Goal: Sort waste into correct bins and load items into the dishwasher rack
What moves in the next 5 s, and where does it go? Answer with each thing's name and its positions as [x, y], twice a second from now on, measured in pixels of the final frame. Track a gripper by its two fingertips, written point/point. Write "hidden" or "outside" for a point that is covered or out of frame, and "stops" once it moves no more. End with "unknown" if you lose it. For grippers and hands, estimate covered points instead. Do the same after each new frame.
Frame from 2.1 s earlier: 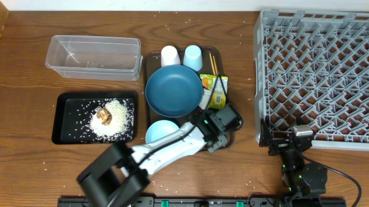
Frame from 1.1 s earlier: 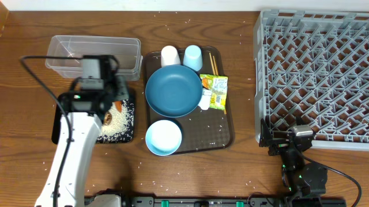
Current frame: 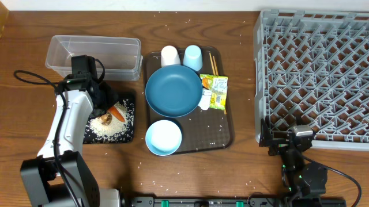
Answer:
orange carrot: [114, 111] [116, 111] [119, 111] stops
robot's left gripper: [106, 105]/[111, 100] [105, 105]/[112, 99] [103, 108]/[111, 101] [110, 104]/[121, 96] [159, 105]/[179, 104] [189, 122]/[212, 128] [209, 89]/[235, 97] [214, 85]/[236, 99] [212, 89]/[228, 109] [211, 93]/[225, 114] [213, 97]/[219, 107]

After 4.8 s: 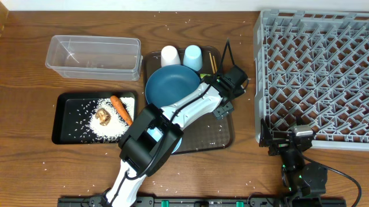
yellow-green wrapper: [215, 91] [215, 91] [214, 85] [214, 78] [213, 71] hidden hidden hidden [207, 80] stops
robot's left gripper: [212, 94]/[222, 110] [214, 100]/[217, 104] [215, 102]/[216, 102] [220, 90]/[221, 91] [216, 91]/[217, 91] [205, 98]/[209, 103] [205, 94]/[215, 104] [206, 95]/[232, 102] [213, 100]/[239, 93] [206, 102]/[230, 91] [206, 103]/[229, 91]

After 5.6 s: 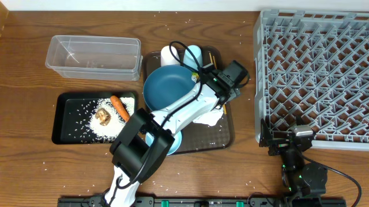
yellow-green wrapper: [207, 80] [207, 80] [207, 80] [207, 80] hidden hidden hidden hidden [120, 61] hidden [119, 63]
robot's left gripper: [208, 99]/[231, 89] [207, 96]/[227, 87] [207, 100]/[225, 91] [211, 97]/[220, 93] [215, 96]/[215, 96] [218, 85]/[219, 84] [178, 56]/[178, 56] [108, 42]/[109, 40] [108, 64]/[114, 47] [133, 70]/[147, 54] [183, 119]/[203, 103]

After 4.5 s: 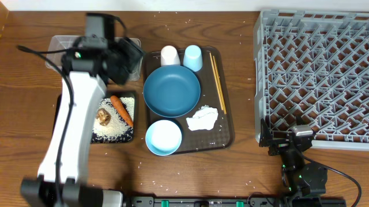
crumpled white napkin: [202, 118] [202, 118] hidden hidden hidden hidden hidden [213, 118] hidden hidden hidden
robot's left gripper: [133, 70]/[147, 54] [183, 119]/[203, 103] [203, 132]/[221, 109] [205, 130]/[218, 110] [202, 126]/[213, 108] [202, 127]/[211, 114] [209, 124]/[212, 120] [217, 110]/[217, 109] [153, 60]/[154, 60] [100, 44]/[100, 43] [92, 61]/[104, 41]

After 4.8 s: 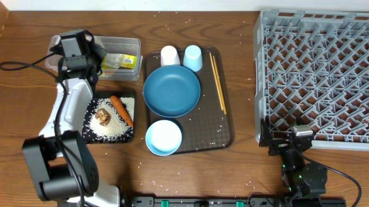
robot's left gripper: [94, 51]/[95, 49] [95, 62]/[108, 41] [89, 105]/[106, 80] [64, 166]/[69, 132] [63, 179]/[65, 145] stops
robot's right gripper: [264, 119]/[294, 116] [264, 119]/[294, 116] [264, 119]/[294, 116] [264, 119]/[294, 116] [265, 116]/[293, 112] [260, 130]/[260, 119] [266, 126]/[275, 105] [225, 79]/[255, 70] [196, 81]/[224, 72] [206, 86]/[223, 82] [207, 89]/[218, 87]

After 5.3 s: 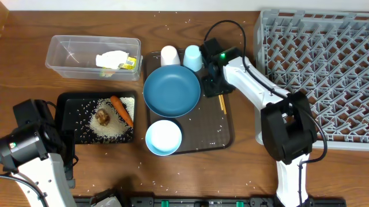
wooden chopstick: [216, 82] [216, 82] [216, 82] [216, 82] [215, 82] [212, 82] [225, 75] [249, 51] [279, 44] [275, 52] [269, 64]
robot's right gripper: [209, 93]/[219, 91] [210, 91]/[220, 90] [209, 91]/[220, 90] [209, 91]/[219, 89] [208, 93]/[218, 91] [215, 92]/[215, 92] [217, 94]/[217, 94] [247, 60]/[247, 60] [286, 55]/[286, 55] [273, 61]/[278, 61] [249, 66]/[272, 66]

